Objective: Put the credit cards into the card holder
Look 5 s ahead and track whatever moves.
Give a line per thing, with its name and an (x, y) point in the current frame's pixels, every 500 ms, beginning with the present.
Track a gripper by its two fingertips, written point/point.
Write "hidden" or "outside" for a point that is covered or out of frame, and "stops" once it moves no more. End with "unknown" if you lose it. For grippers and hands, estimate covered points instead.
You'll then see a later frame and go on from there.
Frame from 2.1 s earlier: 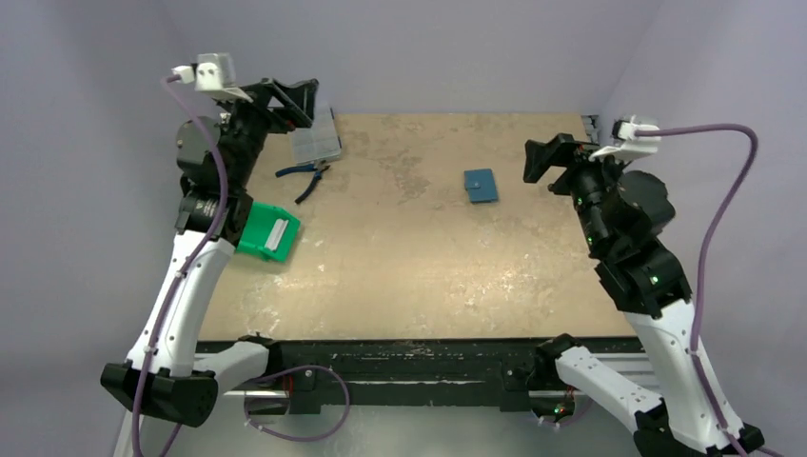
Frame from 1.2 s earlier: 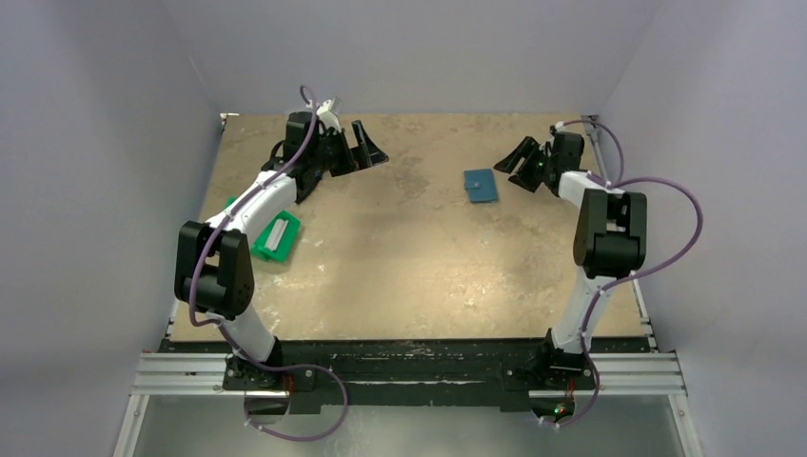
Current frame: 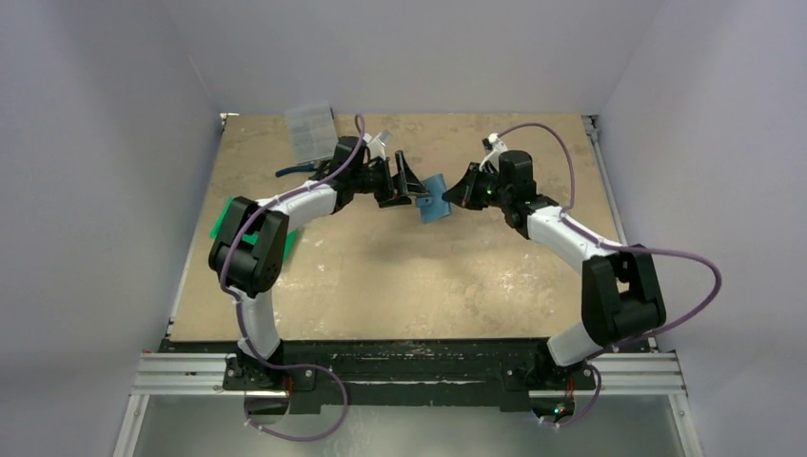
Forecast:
blue card holder: (432, 198) (435, 194) (440, 188) (443, 194) (447, 200) (457, 191) (451, 192) (442, 195) (440, 195) (454, 194) (458, 207)
robot's left gripper: (411, 201)/(428, 192) (429, 182)/(431, 181) (434, 175)/(434, 175) (436, 181)/(436, 181) (439, 187)/(440, 188) (413, 170)/(427, 172) (430, 192)/(445, 198) (428, 191)/(442, 197) (431, 192)/(438, 195) (416, 180)/(417, 180) (417, 183)/(439, 189)
robot's right gripper: (446, 196)/(446, 196) (449, 191)/(450, 191) (437, 198)/(442, 195) (453, 185)/(455, 184) (447, 194)/(447, 194) (474, 177)/(475, 177) (457, 185)/(458, 185) (445, 188)/(446, 189) (441, 189)/(442, 189) (464, 184)/(464, 184) (459, 198)/(459, 199)

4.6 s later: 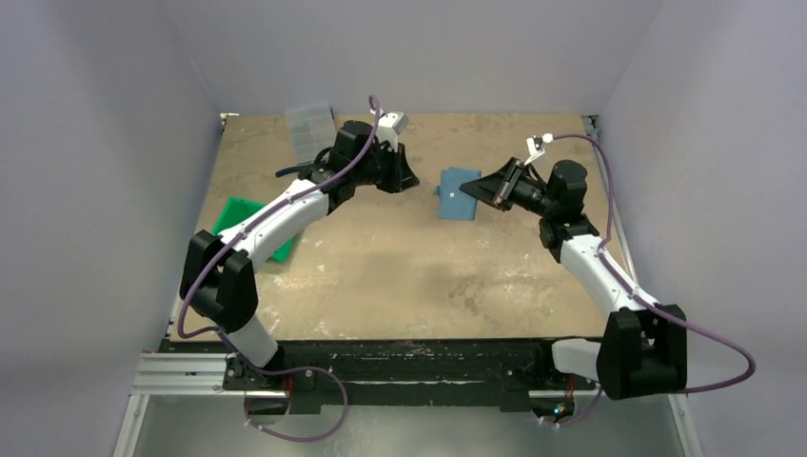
blue card holder: (459, 194) (458, 211) (461, 211) (461, 208) (460, 208) (448, 215) (435, 228) (435, 238) (416, 243) (408, 246) (408, 250)
robot's left gripper: (419, 182)/(420, 182) (421, 186)/(445, 195) (428, 207)/(451, 220) (428, 198)/(442, 204) (438, 213)/(447, 217) (431, 208)/(433, 209) (435, 229)/(437, 229) (425, 230)/(426, 230) (378, 247)/(379, 247) (369, 250)/(371, 250) (371, 253)/(373, 253)
robot's right gripper: (462, 187)/(463, 187) (460, 204)/(460, 204) (464, 204)/(464, 204) (462, 199)/(463, 199) (461, 200)/(461, 200) (455, 202)/(462, 204) (454, 226)/(474, 230) (440, 225)/(448, 227) (416, 237)/(427, 239) (407, 237)/(420, 238) (379, 247)/(389, 249)

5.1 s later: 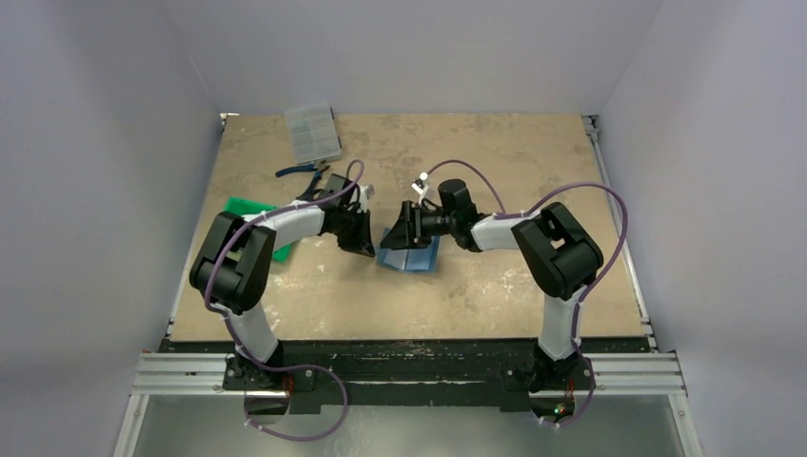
robot's left gripper: (372, 253)/(374, 253) (358, 233)/(380, 233) (405, 239)/(411, 238) (406, 236)/(408, 235) (399, 248)/(400, 248) (394, 252)/(395, 252) stops
robot's right gripper: (381, 245)/(391, 247) (390, 248)/(394, 249) (389, 255)/(396, 255) (402, 260)/(402, 260) (405, 257)/(405, 257) (418, 246)/(419, 246) (421, 241)/(423, 242) (425, 258)/(427, 259) (424, 248)/(426, 248) (426, 249)/(429, 250) (415, 248)/(421, 246)

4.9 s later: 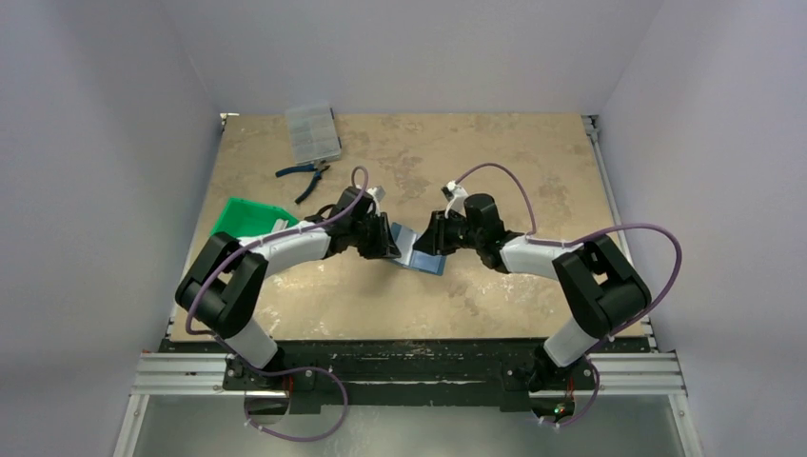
robot's left gripper: (395, 255)/(400, 254) (401, 234)/(416, 229) (419, 240)/(420, 240) (400, 244)/(401, 243) (400, 245)/(401, 245) (398, 241)/(408, 238) (294, 202)/(329, 191) (254, 221)/(292, 213) (265, 228)/(301, 226) (270, 230)/(305, 227) (276, 233)/(306, 230)
robot's right gripper: (414, 245)/(420, 244) (419, 253)/(425, 252) (424, 249)/(424, 249) (432, 247)/(432, 247) (433, 244)/(433, 244) (420, 250)/(420, 250) (419, 251)/(419, 251) (417, 253)/(417, 253) stops

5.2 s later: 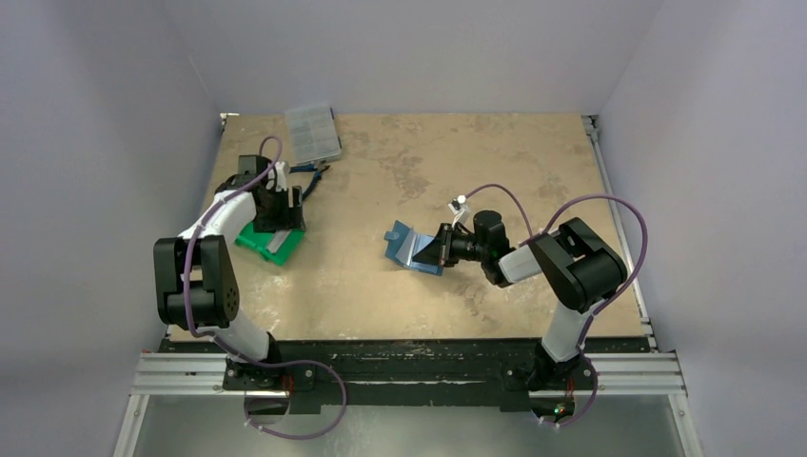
green plastic bin: (264, 231) (271, 232) (272, 232) (275, 232) (276, 232) (278, 232) (279, 234) (280, 234) stops
grey credit card with black stripe: (280, 237) (285, 240) (288, 241) (289, 241) (290, 241) (292, 241) (294, 242) (295, 242) (296, 242) (295, 240) (287, 229)
robot's left gripper: (279, 231)/(304, 228) (287, 230)/(300, 228) (289, 230)/(303, 228) (291, 230)/(304, 228) (293, 229)/(303, 227) (295, 229)/(304, 227) (296, 229)/(305, 228) (298, 230)/(307, 228) (300, 229)/(305, 228) (299, 226)/(301, 225) (287, 215)/(289, 215)

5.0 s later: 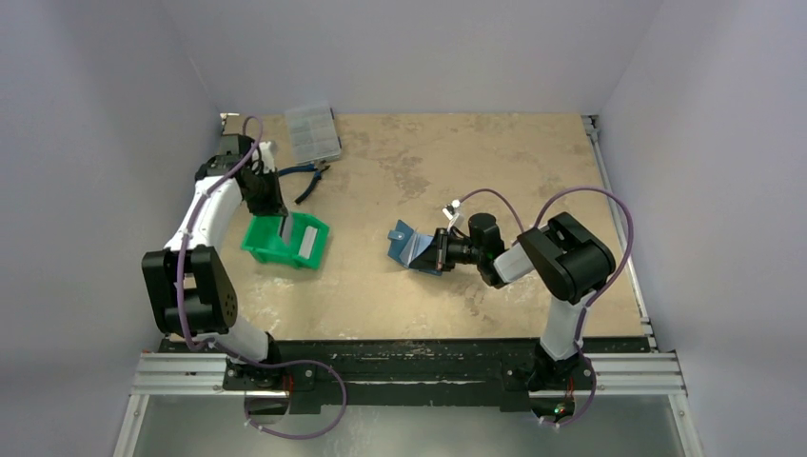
grey credit card with black stripe: (286, 228) (368, 238) (417, 244) (411, 246) stops
robot's left gripper: (286, 213)/(287, 213) (355, 178)/(356, 178) (435, 243)/(436, 243) (422, 233)/(423, 233) (408, 231)/(409, 231) stops
robot's right gripper: (410, 264)/(410, 264) (421, 244)/(421, 244) (432, 252)/(432, 252) stops

